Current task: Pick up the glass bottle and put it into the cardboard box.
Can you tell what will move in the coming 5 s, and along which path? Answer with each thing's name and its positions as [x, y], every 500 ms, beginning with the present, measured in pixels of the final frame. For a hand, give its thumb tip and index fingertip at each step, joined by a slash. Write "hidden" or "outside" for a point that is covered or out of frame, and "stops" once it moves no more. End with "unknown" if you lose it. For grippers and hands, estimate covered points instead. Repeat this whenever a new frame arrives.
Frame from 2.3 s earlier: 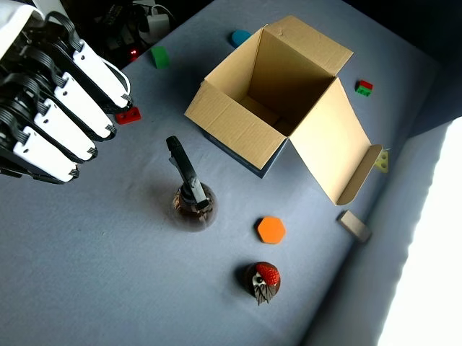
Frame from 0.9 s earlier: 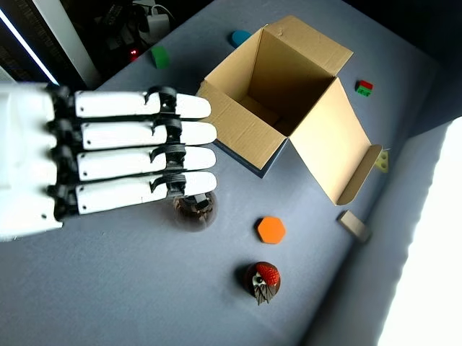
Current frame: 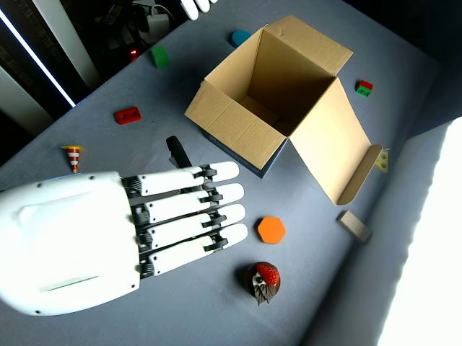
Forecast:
glass spray bottle with black nozzle: [191, 194] [191, 194] [191, 194] [191, 194] [191, 194] [191, 194] [189, 195] [182, 196] [170, 187] [183, 156] [214, 109]
left robot hand: [152, 191]/[238, 169] [160, 192]/[246, 174] [170, 193]/[255, 178] [178, 196]/[260, 183] [177, 192]/[261, 177] [177, 191]/[253, 176] [175, 192]/[226, 184] [164, 186]/[200, 182] [140, 167]/[189, 165] [151, 124]/[204, 120] [185, 65]/[237, 56]
right robot hand: [115, 0]/[194, 19] [107, 16]/[184, 40] [106, 31]/[180, 57] [110, 39]/[183, 61] [117, 50]/[187, 71] [120, 60]/[189, 81] [123, 66]/[191, 89] [133, 68]/[197, 89] [141, 70]/[202, 86] [145, 71]/[205, 85] [146, 71]/[205, 85]

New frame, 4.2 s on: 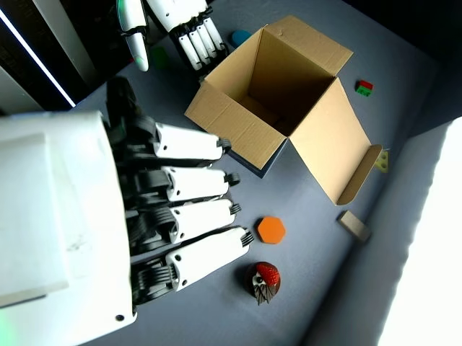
glass spray bottle with black nozzle: [165, 184] [195, 137] [226, 90] [242, 60] [251, 61] [269, 69] [275, 78] [270, 84] [266, 88] [263, 90] [256, 95]
left robot hand: [130, 160]/[184, 159] [164, 100]/[217, 95] [199, 41]/[250, 31] [220, 12]/[268, 6] [232, 22]/[276, 15] [250, 34]/[292, 28] [260, 45]/[298, 39] [255, 53]/[291, 47] [250, 56]/[288, 50] [246, 49]/[293, 44] [243, 20]/[313, 10]

